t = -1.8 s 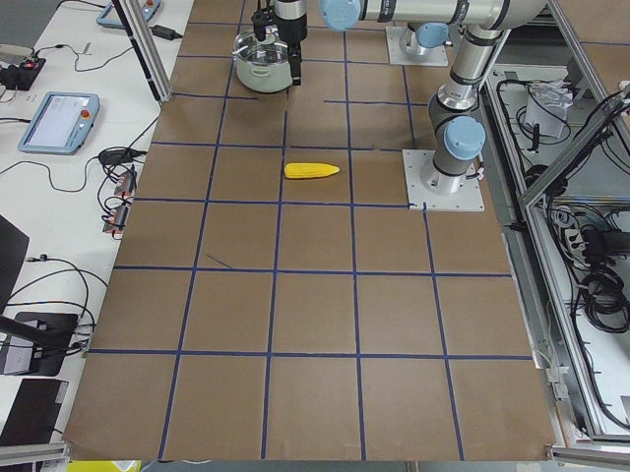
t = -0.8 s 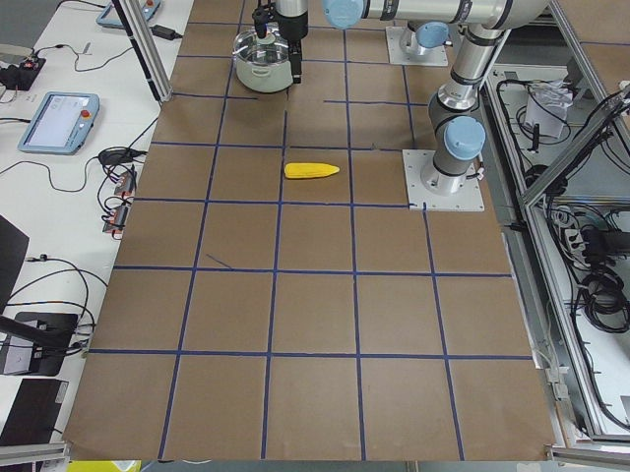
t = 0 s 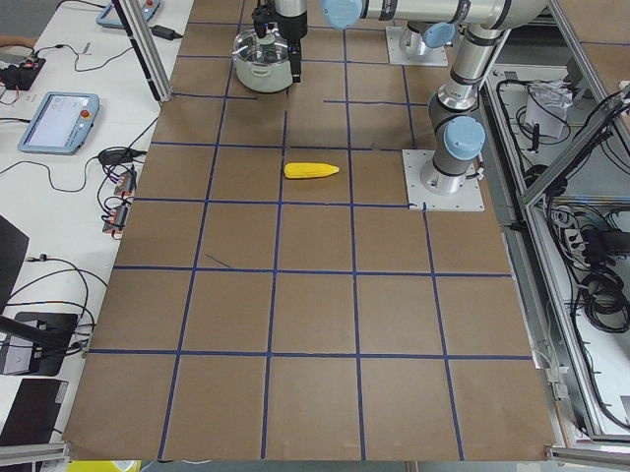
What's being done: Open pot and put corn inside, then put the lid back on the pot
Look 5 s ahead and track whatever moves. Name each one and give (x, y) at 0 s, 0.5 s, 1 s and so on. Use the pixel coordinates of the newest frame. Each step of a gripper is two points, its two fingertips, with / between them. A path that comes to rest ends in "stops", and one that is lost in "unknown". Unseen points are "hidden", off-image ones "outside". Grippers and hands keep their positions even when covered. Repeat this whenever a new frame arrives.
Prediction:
yellow corn cob: (310, 170) (310, 170) (310, 170) (310, 170) (310, 170) (310, 170) (310, 170) (310, 170) (310, 169) (305, 150) (300, 129)
glass pot lid: (264, 45) (264, 45) (264, 45) (266, 38) (269, 25) (272, 16) hidden hidden hidden hidden hidden
right gripper: (296, 82)/(296, 72) (294, 83)/(294, 74) (293, 84)/(293, 74) (294, 85)/(294, 75) (294, 87)/(294, 77) (294, 97)/(294, 87) (293, 127)/(293, 116) (294, 157)/(294, 145) (293, 180)/(293, 166) (291, 159)/(291, 148) (287, 136)/(287, 127)
left gripper: (267, 36)/(267, 29) (267, 39)/(267, 31) (267, 39)/(267, 33) (268, 32)/(268, 26) (271, 19)/(271, 13) (273, 10)/(273, 4) outside outside outside outside outside

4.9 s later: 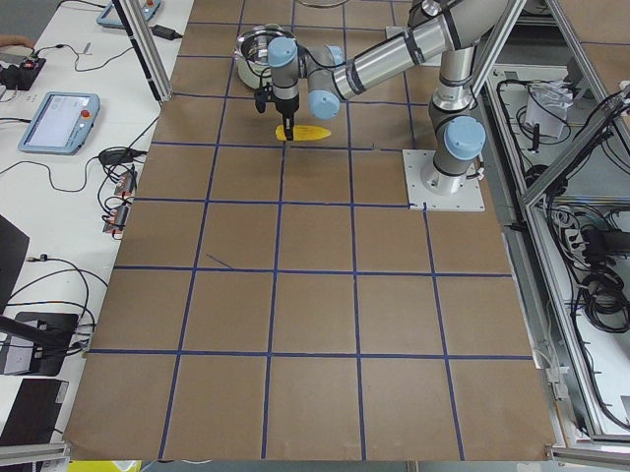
yellow corn cob: (301, 133) (288, 101) (275, 68) (268, 53) stops
right gripper: (288, 140)/(288, 131) (275, 106)/(275, 98) (262, 73)/(262, 65) (254, 56)/(254, 48) (250, 54)/(250, 45) (246, 52)/(247, 43) (251, 60)/(251, 51) (258, 72)/(258, 63) (265, 84)/(265, 74) (273, 84)/(273, 74) (281, 84)/(281, 74)

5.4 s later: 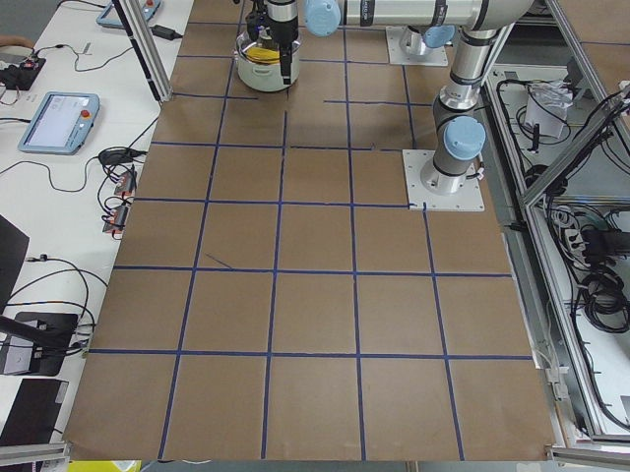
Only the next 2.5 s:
left gripper: (268, 37)/(268, 31) (268, 38)/(268, 32) (268, 39)/(268, 32) (268, 34)/(268, 26) (268, 24)/(268, 16) (268, 14)/(268, 6)

